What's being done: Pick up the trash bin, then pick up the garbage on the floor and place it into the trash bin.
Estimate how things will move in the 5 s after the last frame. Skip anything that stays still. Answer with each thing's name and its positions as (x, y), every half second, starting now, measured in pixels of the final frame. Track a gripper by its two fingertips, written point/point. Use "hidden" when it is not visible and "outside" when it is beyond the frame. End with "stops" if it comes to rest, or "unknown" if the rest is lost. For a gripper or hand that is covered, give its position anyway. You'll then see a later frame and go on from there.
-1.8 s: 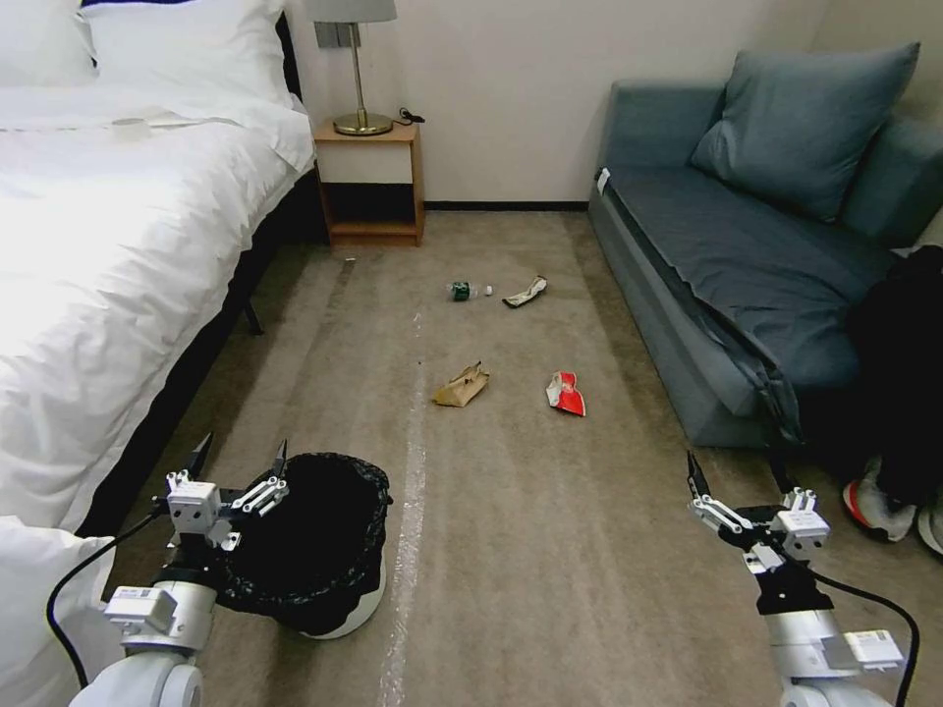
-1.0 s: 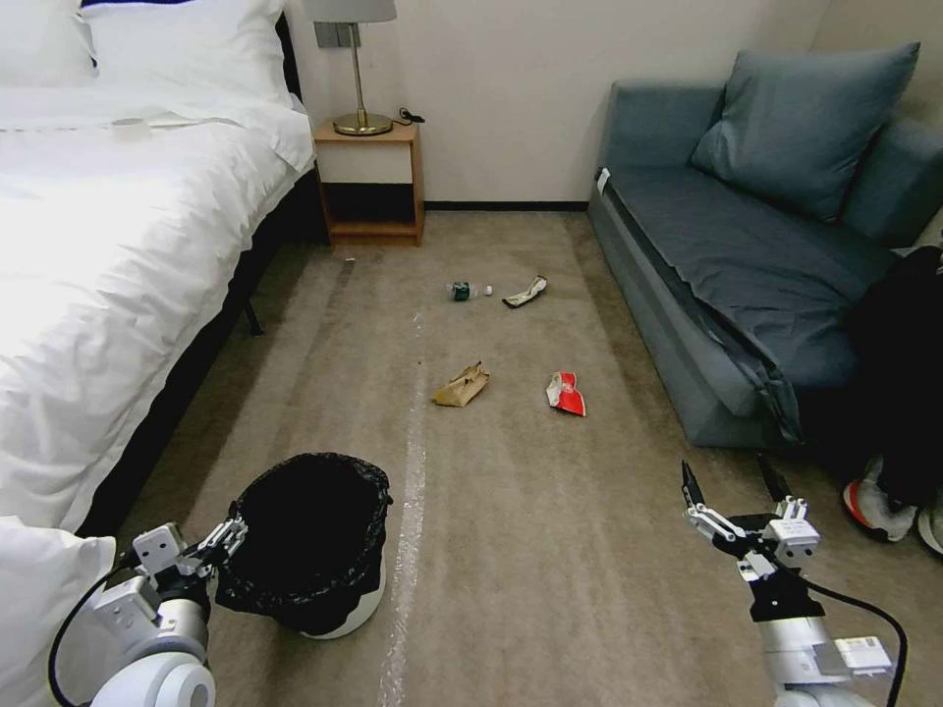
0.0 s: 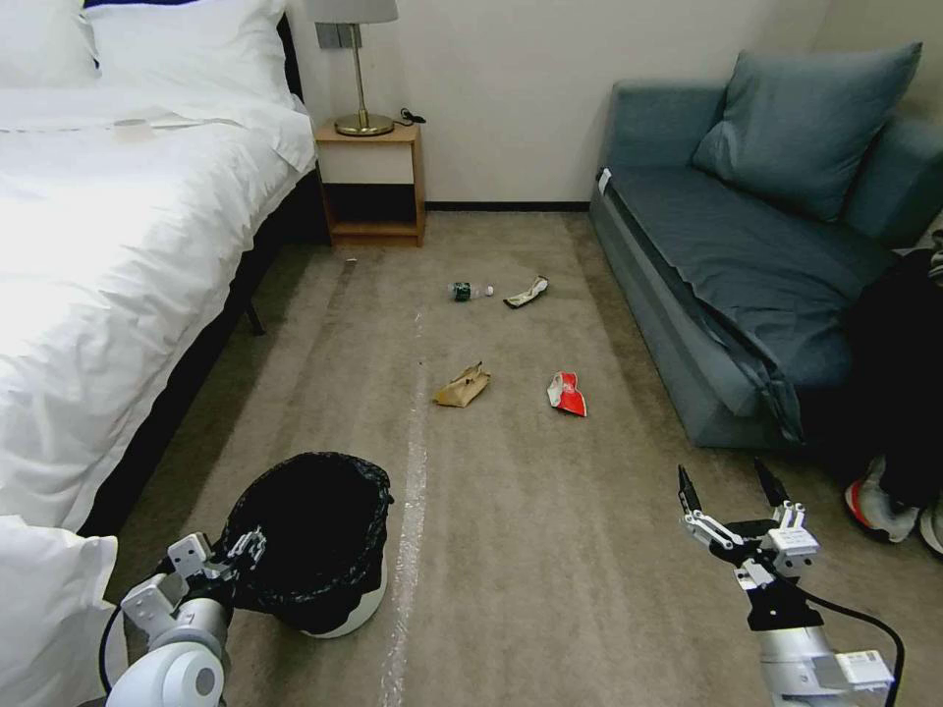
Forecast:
trash bin with black liner: (305, 545) (312, 542) (316, 531) (313, 488) (306, 477) stops
red and white paper wrapper: (566, 393) (566, 393) (566, 393) (566, 393) (566, 393) (566, 393) (567, 398) (570, 412) (575, 434) (582, 455) (589, 482)
brown paper bag: (461, 386) (461, 386) (461, 386) (461, 386) (461, 386) (461, 386) (461, 390) (460, 405) (460, 426) (463, 446) (463, 471)
robot's left gripper: (222, 549)/(259, 527) (251, 537)/(257, 533) (255, 531)/(258, 530) (230, 467)/(234, 466) (220, 463)/(224, 462) (222, 465)/(226, 464) stops
robot's right gripper: (759, 464)/(682, 471) (760, 463)/(684, 469) (759, 461)/(684, 466) (761, 456)/(684, 456) (732, 453)/(657, 459) (720, 457)/(647, 466) (726, 458)/(653, 466) stops

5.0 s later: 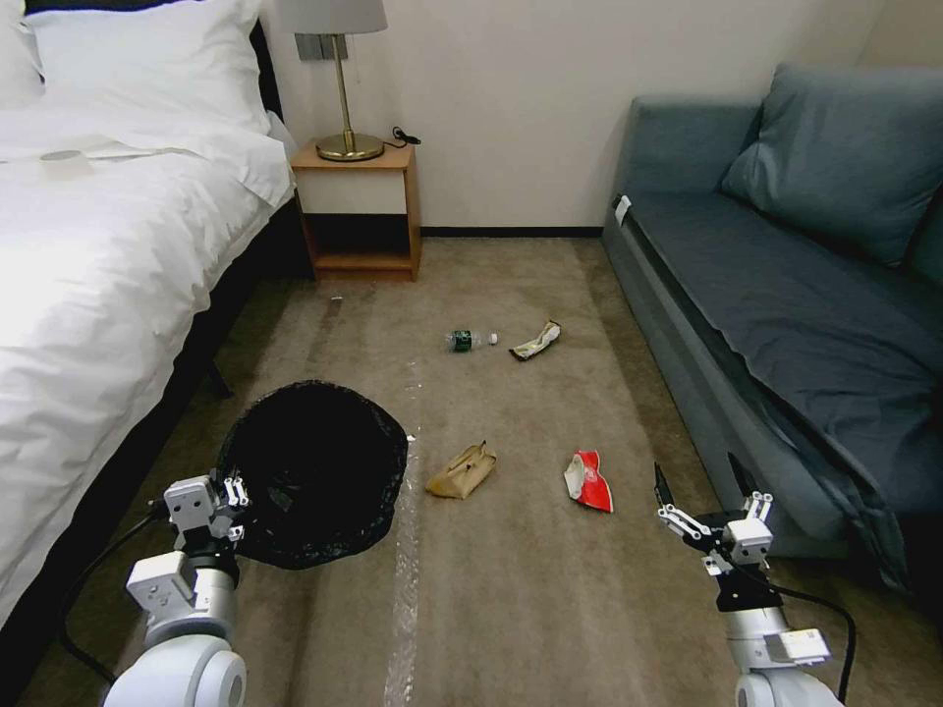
trash bin with black liner: (312, 474) (314, 471) (318, 465) (321, 459) (325, 454) (327, 457) (330, 459) (333, 461) stops
red and white paper wrapper: (589, 482) (597, 513) (602, 530) (607, 547) (611, 561) (611, 561) (611, 561) (611, 561) (607, 559) (606, 558) (603, 547)
brown paper bag: (463, 471) (463, 502) (463, 519) (464, 536) (464, 549) stops
robot's left gripper: (227, 460)/(231, 460) (229, 457)/(233, 456) (231, 459)/(235, 458) (236, 463)/(241, 462) (237, 434)/(241, 433) (243, 439)/(246, 438) (255, 445)/(259, 444) stops
robot's right gripper: (732, 458)/(658, 468) (733, 457)/(659, 468) (732, 459)/(658, 470) (707, 454)/(639, 469) (656, 471)/(606, 479) (645, 488)/(601, 490) (653, 539)/(609, 539) (626, 548)/(583, 553) (615, 549)/(575, 554) (609, 550)/(581, 554) (600, 548)/(596, 549)

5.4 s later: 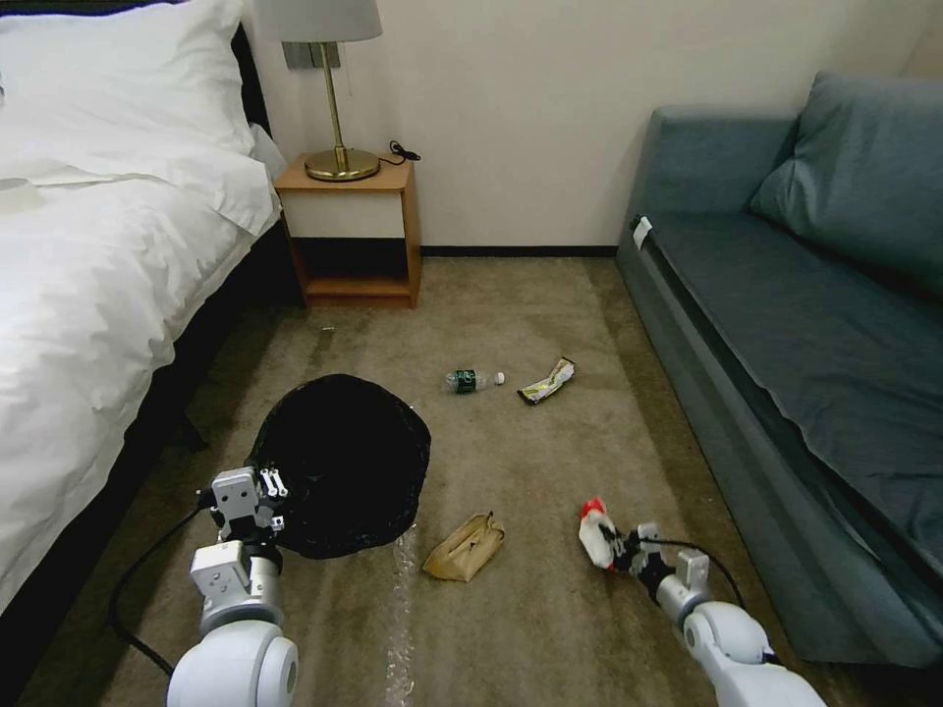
trash bin with black liner: (339, 465) (355, 477) (359, 474) (368, 477) (376, 477) (376, 476) (379, 471) (369, 470) stops
red and white paper wrapper: (600, 536) (547, 414) (441, 387) (382, 420) (367, 461) (361, 449) (358, 495) stops
robot's left gripper: (263, 453)/(267, 452) (279, 461)/(283, 460) (285, 459)/(289, 458) (298, 460)/(301, 459) (301, 461)/(304, 460) (303, 460)/(306, 459) (302, 456)/(306, 455) (294, 456)/(298, 455) (282, 450)/(285, 449) (288, 451)/(291, 450) (290, 455)/(293, 454)
robot's right gripper: (603, 515)/(603, 515) (554, 413)/(553, 413) (432, 391)/(432, 391) (381, 424)/(381, 424) (376, 443)/(366, 450) (398, 410)/(353, 438) (405, 428)/(355, 462) (446, 379)/(396, 402) (519, 422)/(474, 412) (506, 519)/(457, 510) (491, 551)/(444, 539)

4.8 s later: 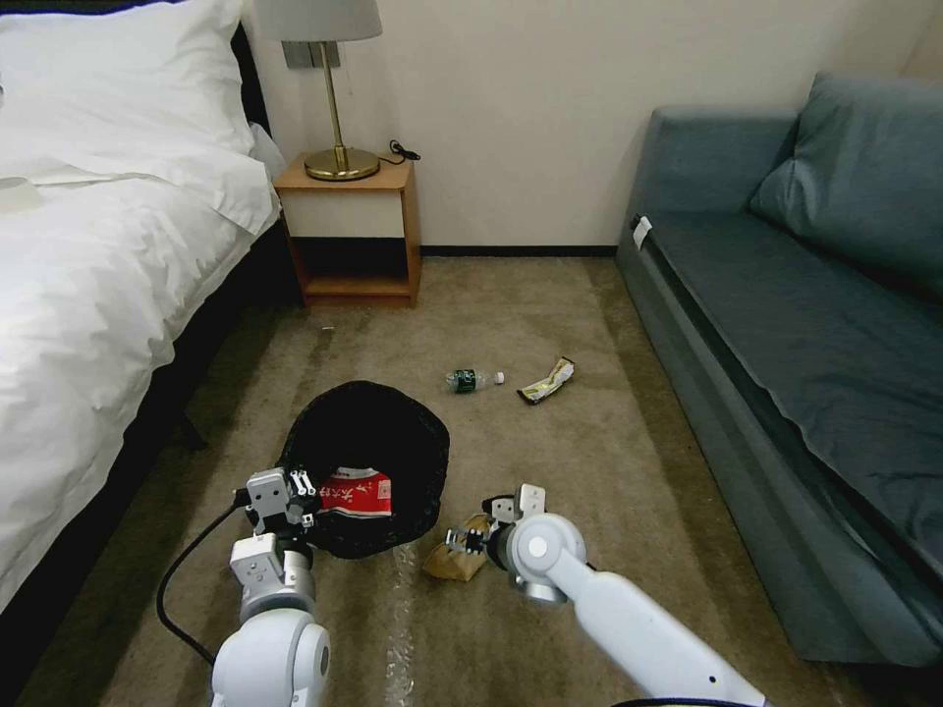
red and white paper wrapper: (352, 493) (352, 496) (350, 495) (348, 495) (348, 495) (348, 494) (349, 494) (352, 496) (360, 496) (368, 494) (371, 492)
brown paper bag: (464, 549) (464, 549) (468, 549) (470, 549) (471, 549) (493, 493) (514, 436) (482, 385) (422, 392) (396, 422) (393, 440)
robot's left gripper: (289, 455)/(292, 454) (290, 458)/(294, 457) (288, 458)/(291, 457) (286, 458)/(290, 457) (287, 457)/(290, 456) (287, 458)/(291, 457) (285, 455)/(288, 454) (293, 462)/(296, 462) (299, 456)/(303, 455) (307, 455)/(310, 455) (309, 454)/(312, 453)
robot's right gripper: (495, 550)/(446, 538) (492, 541)/(446, 529) (499, 539)/(455, 527) (500, 545)/(470, 539) (489, 538)/(483, 537) (494, 526)/(494, 526) (532, 432)/(531, 432) (480, 355)/(479, 355) (404, 378)/(404, 378) (401, 406)/(385, 413) (413, 405)/(366, 426)

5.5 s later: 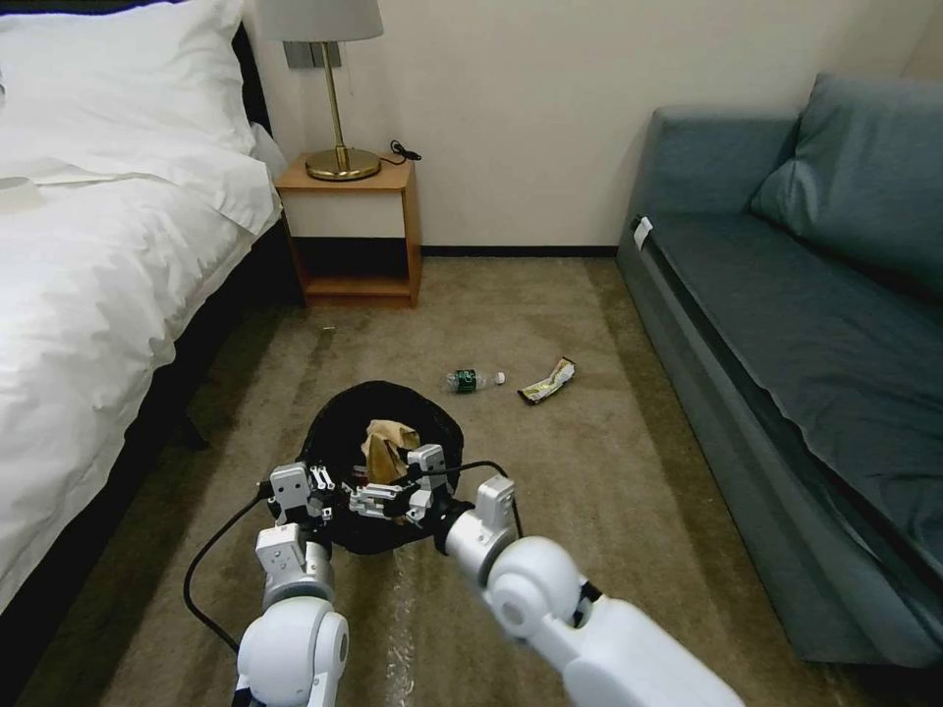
trash bin with black liner: (382, 467) (383, 468) (384, 469) (381, 471) (379, 471) (381, 466) (387, 453) (400, 439) stops
red and white paper wrapper: (374, 490) (378, 492) (380, 494) (375, 496) (371, 495) (370, 489) (375, 473) (385, 458) stops
brown paper bag: (389, 458) (372, 447) (356, 439) (344, 445) (349, 457) (378, 475) (402, 477) (411, 464) stops
robot's left gripper: (309, 451)/(312, 450) (307, 453)/(310, 453) (311, 454)/(314, 453) (298, 458)/(301, 457) (309, 452)/(312, 452) (308, 456)/(311, 456) (317, 436)/(320, 435) (330, 420)/(333, 420) stops
robot's right gripper: (393, 449)/(337, 471) (411, 446)/(361, 478) (375, 425)/(334, 470) (359, 413)/(354, 484) (334, 455)/(355, 527) (363, 335)/(356, 406) (526, 308)/(475, 322) (611, 364)/(558, 363) (649, 386)/(591, 388) (655, 383)/(597, 386) (658, 384)/(600, 387)

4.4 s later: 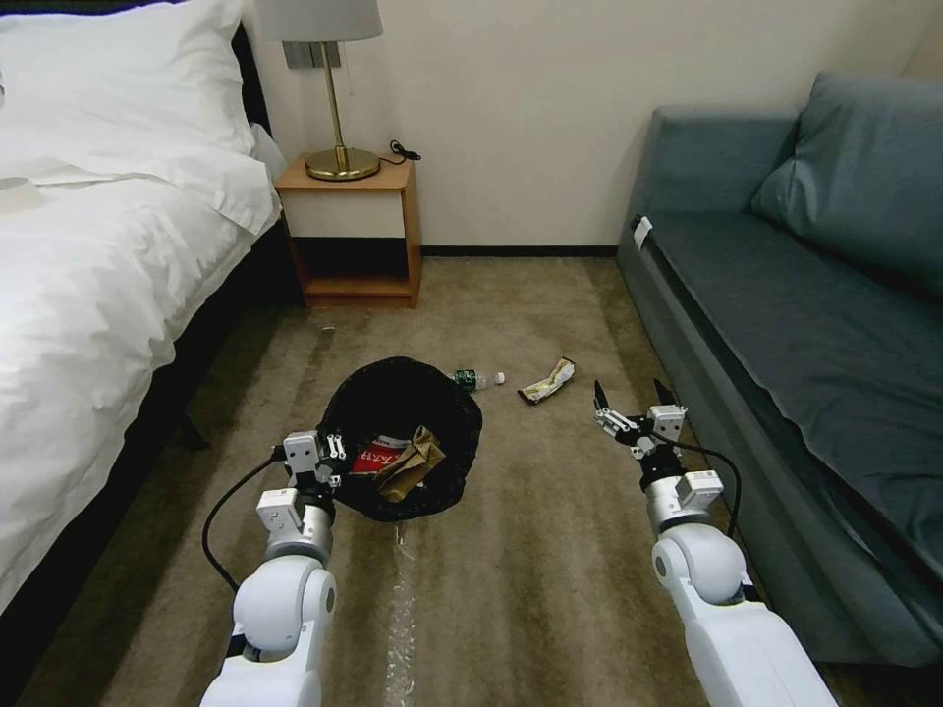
robot's right gripper: (656, 382)/(598, 385) (658, 383)/(599, 386) (655, 387)/(597, 391) (654, 386)/(596, 390) (652, 389)/(594, 393) (654, 389)/(595, 394) (647, 397)/(590, 403) (645, 401)/(588, 407) (623, 424)/(573, 437) (599, 455)/(554, 458) (612, 475)/(569, 468)

